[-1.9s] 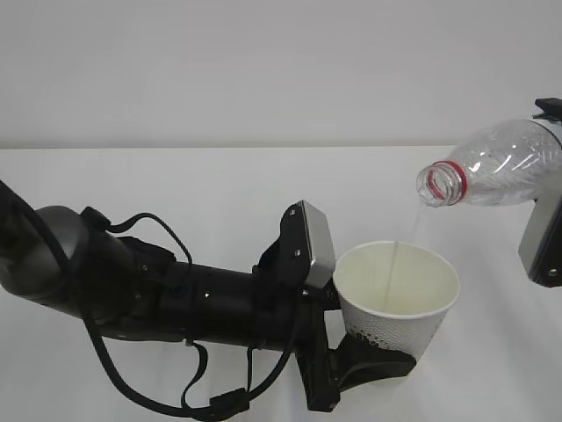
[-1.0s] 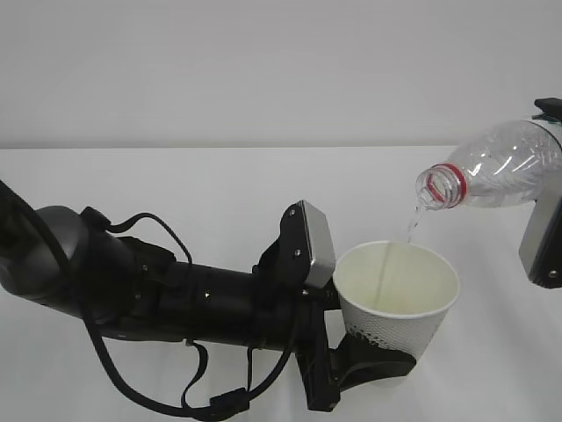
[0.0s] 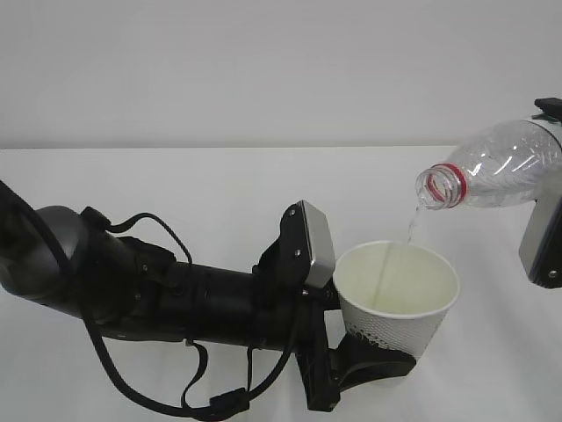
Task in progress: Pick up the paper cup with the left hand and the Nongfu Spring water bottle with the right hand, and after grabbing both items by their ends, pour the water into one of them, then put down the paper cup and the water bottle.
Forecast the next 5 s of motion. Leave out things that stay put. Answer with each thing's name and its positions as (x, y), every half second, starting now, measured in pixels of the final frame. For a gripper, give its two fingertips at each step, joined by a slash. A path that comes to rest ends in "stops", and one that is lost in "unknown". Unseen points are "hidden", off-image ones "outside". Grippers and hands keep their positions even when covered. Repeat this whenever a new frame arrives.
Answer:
clear plastic water bottle: (508, 164) (508, 164) (508, 164) (509, 164) (509, 161) (509, 160) (509, 159) (509, 158) (509, 157) stops
robot's right gripper: (524, 164)/(542, 109) (525, 164)/(542, 109) (525, 164)/(542, 109) (525, 162)/(542, 108) (525, 160)/(543, 105) (525, 159)/(544, 104) (525, 158)/(544, 104) (526, 157)/(544, 102) (526, 152)/(545, 97) stops

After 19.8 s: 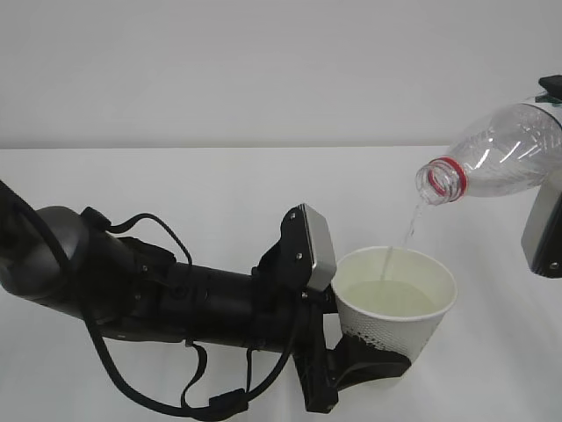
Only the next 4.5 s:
white paper cup: (392, 309) (391, 309) (391, 309) (391, 309) (391, 309) (389, 304) (387, 299) (378, 277) (370, 260) (366, 252)
clear plastic water bottle: (509, 150) (509, 150) (510, 148) (510, 146) (510, 146) (514, 138) (522, 124) (537, 103) (544, 99) (540, 116)
robot's left gripper: (384, 314)/(402, 362) (384, 314)/(401, 362) (383, 314)/(401, 362) (383, 314)/(401, 362) (383, 314)/(401, 362) (382, 308)/(401, 354) (382, 306)/(401, 352) (373, 274)/(399, 309) (363, 263)/(391, 293) (359, 254)/(387, 286)
robot's right gripper: (530, 143)/(547, 88) (530, 143)/(547, 88) (531, 141)/(548, 86) (531, 138)/(549, 83) (531, 138)/(549, 83) (529, 139)/(551, 83) (524, 139)/(557, 83) (517, 136)/outside (513, 129)/outside (512, 125)/outside

